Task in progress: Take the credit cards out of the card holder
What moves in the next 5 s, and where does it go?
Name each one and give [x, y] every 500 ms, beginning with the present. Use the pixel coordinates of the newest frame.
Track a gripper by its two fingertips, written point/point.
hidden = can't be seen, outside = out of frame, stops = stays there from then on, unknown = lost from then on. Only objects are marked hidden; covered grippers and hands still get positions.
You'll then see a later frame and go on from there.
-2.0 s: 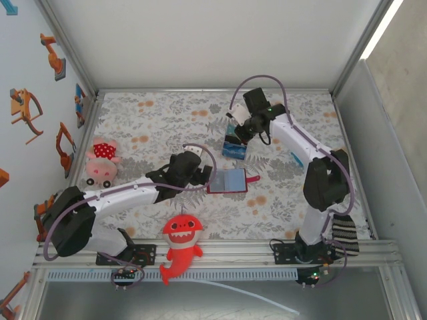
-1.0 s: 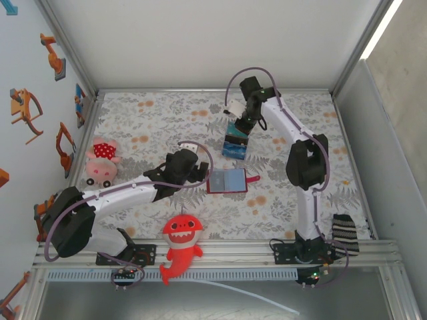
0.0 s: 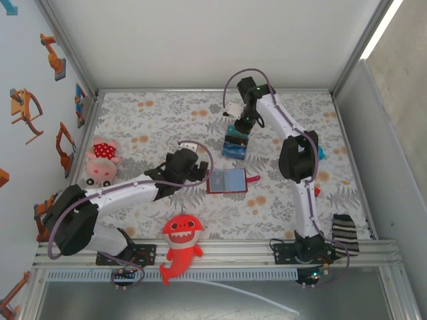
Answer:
robot's left gripper: [180, 156]/[202, 163] [181, 157]/[203, 164] [179, 156]/[202, 163] [172, 154]/[195, 157] [159, 156]/[183, 155] [146, 168]/[169, 161] [146, 168]/[168, 161] [146, 168]/[169, 161] [147, 169]/[170, 162] [149, 166]/[172, 160] [153, 162]/[176, 158]
robot's right gripper: [240, 131]/[241, 130] [241, 133]/[243, 130] [241, 126]/[245, 120] [241, 129]/[250, 123] [228, 163]/[238, 159] [209, 180]/[220, 174] [209, 183]/[220, 178] [211, 186]/[221, 181] [212, 185]/[219, 182] [212, 186]/[216, 185] [216, 184]/[221, 182]

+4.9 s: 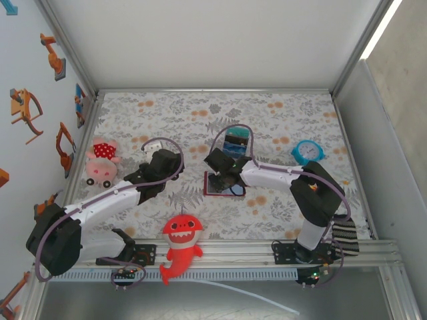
robot's left gripper: [153, 163]/[176, 157] [155, 161]/[179, 158] [167, 162]/[191, 164] [173, 166]/[196, 170] [176, 169]/[198, 175] [181, 174]/[202, 181] [185, 175]/[206, 182] stops
robot's right gripper: [215, 184]/[219, 182] [223, 182]/[228, 180] [235, 184]/[241, 182] [236, 186]/[242, 184] [238, 185]/[244, 183] [238, 183]/[243, 182] [229, 179]/[231, 179] [222, 184]/[226, 184] stops

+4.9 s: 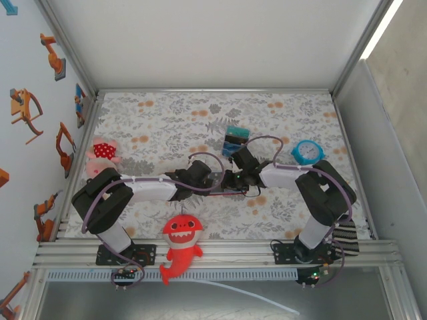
robot's left gripper: [186, 176]/[206, 183] [185, 175]/[206, 183] [185, 175]/[205, 182] [185, 175]/[205, 182] [185, 175]/[205, 182] [185, 172]/[206, 180] [191, 166]/[211, 175] stops

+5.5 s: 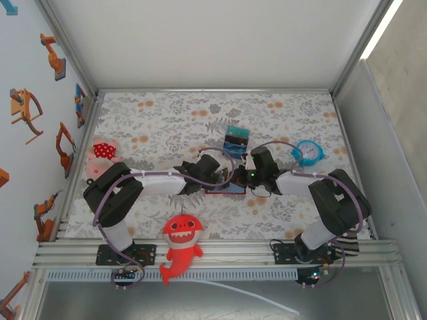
black credit card: [223, 179] [224, 178] [227, 177] [232, 173] [236, 156] [234, 139] stops
robot's left gripper: [192, 168]/[212, 177] [192, 167]/[212, 177] [192, 167]/[212, 176] [192, 165]/[212, 176] [189, 157]/[210, 166] [183, 163]/[205, 171] [182, 164]/[204, 170] stops
robot's right gripper: [227, 179]/[227, 179] [224, 178]/[226, 179] [228, 178]/[228, 178] [234, 175]/[234, 175] [238, 156]/[238, 156] [237, 141]/[237, 141] [238, 135]/[238, 135] [237, 137]/[237, 137] [239, 137]/[239, 137] stops

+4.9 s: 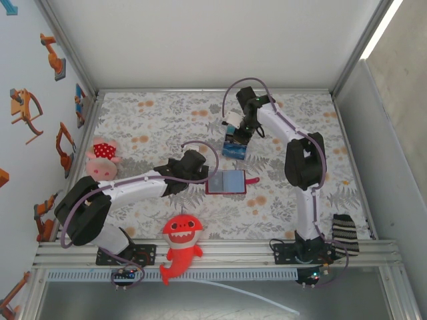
robot's left gripper: [179, 163]/[202, 169] [179, 162]/[201, 168] [164, 161]/[187, 159] [150, 165]/[173, 159] [137, 169]/[160, 160] [136, 170]/[158, 162] [136, 171]/[159, 162] [137, 172]/[160, 164] [138, 171]/[161, 163] [139, 169]/[162, 161] [140, 167]/[164, 160]
robot's right gripper: [238, 140]/[239, 138] [238, 138]/[240, 135] [241, 138]/[247, 134] [225, 165]/[232, 161] [213, 184]/[220, 180] [209, 187]/[220, 181] [207, 187]/[218, 182] [209, 188]/[218, 184] [210, 187]/[217, 185] [212, 186]/[219, 184] [218, 184]/[225, 181]

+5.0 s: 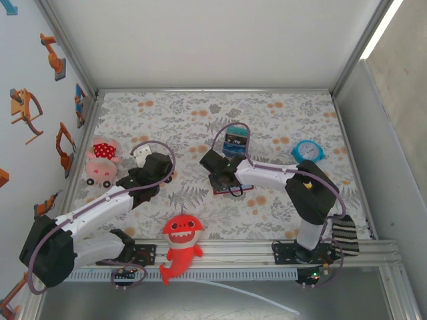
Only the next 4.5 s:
robot's left gripper: [140, 167]/[164, 160] [143, 164]/[167, 158] [157, 159]/[181, 156] [170, 158]/[194, 158] [182, 158]/[204, 161] [190, 163]/[212, 169] [195, 168]/[216, 175] [195, 169]/[216, 175] [193, 172]/[214, 179] [193, 172]/[213, 179]
robot's right gripper: [218, 184]/[225, 181] [227, 180]/[235, 178] [239, 181]/[246, 180] [244, 182]/[249, 182] [243, 185]/[248, 185] [245, 188]/[250, 189] [244, 183]/[247, 183] [235, 181]/[236, 181] [230, 182]/[232, 183] [229, 182]/[232, 182]

